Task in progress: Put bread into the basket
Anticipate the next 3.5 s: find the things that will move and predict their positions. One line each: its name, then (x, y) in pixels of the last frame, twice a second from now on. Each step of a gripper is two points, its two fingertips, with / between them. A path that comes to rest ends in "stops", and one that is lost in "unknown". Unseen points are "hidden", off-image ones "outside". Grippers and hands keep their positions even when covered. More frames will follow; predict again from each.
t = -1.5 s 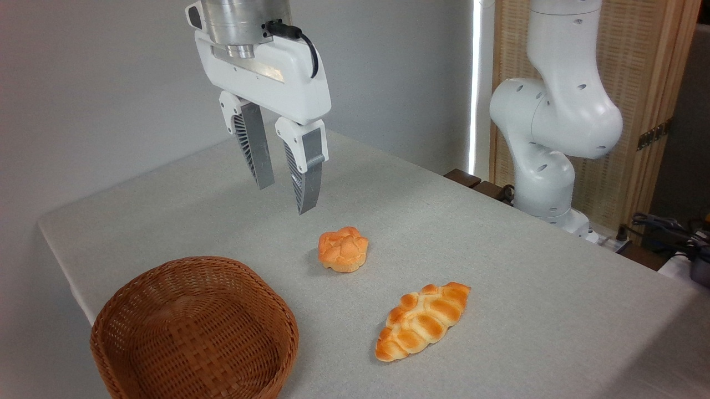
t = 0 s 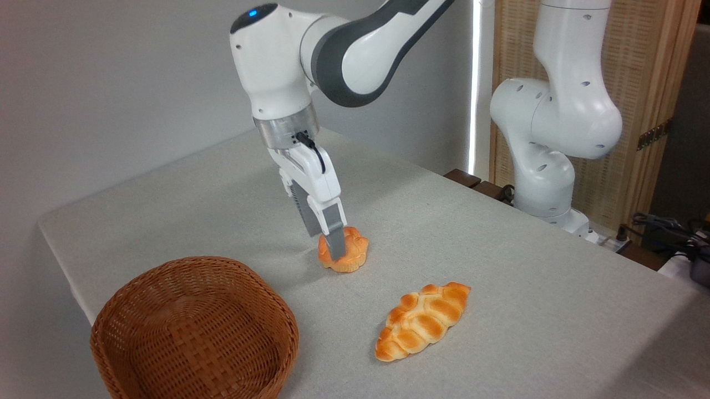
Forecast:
round bread roll: (343, 249) (334, 246) (325, 243) (229, 238) (203, 283) (200, 314) stops
robot gripper: (338, 258)/(316, 234) (332, 254)/(312, 231) (325, 250)/(307, 228) (231, 245)/(212, 224) (203, 295)/(191, 269) (208, 282)/(191, 258) (263, 219)/(223, 194) (298, 204)/(256, 183)

